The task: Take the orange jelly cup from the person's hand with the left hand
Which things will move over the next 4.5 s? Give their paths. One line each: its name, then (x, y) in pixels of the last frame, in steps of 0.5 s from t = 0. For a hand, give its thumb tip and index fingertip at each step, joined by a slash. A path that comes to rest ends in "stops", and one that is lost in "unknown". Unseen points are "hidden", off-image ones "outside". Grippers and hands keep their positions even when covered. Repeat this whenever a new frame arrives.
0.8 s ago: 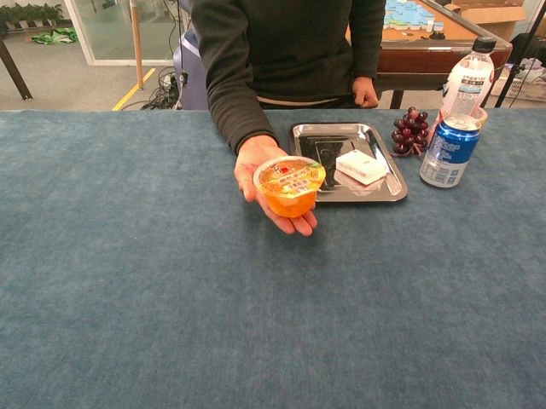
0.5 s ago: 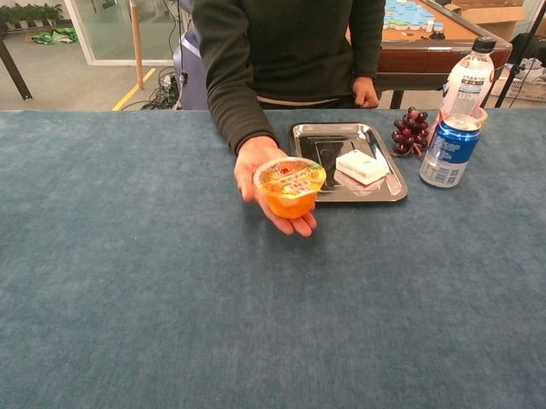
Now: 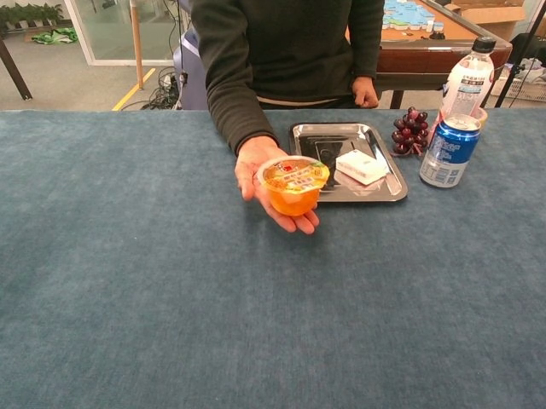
orange jelly cup: (293, 185) (294, 186) (295, 186) (297, 186) (299, 186) (302, 186) (290, 169) (214, 143) (167, 156) (160, 182)
white robot hand: outside (107, 156)/(173, 55) (180, 180)/(253, 100) (243, 201)/(321, 140) (267, 210)/(342, 156) (286, 212)/(346, 174) (281, 196)/(325, 166) (210, 169)/(246, 138) (165, 180)/(197, 149) (159, 199)/(198, 153)
human hand on the left: (247, 199)/(292, 230) (249, 200)/(293, 231) (248, 202)/(294, 231) (248, 204)/(295, 232) (249, 205)/(297, 231) (249, 206)/(299, 231) (249, 204)/(300, 224) (249, 204)/(300, 215) (251, 204)/(299, 211) (252, 204)/(300, 209)

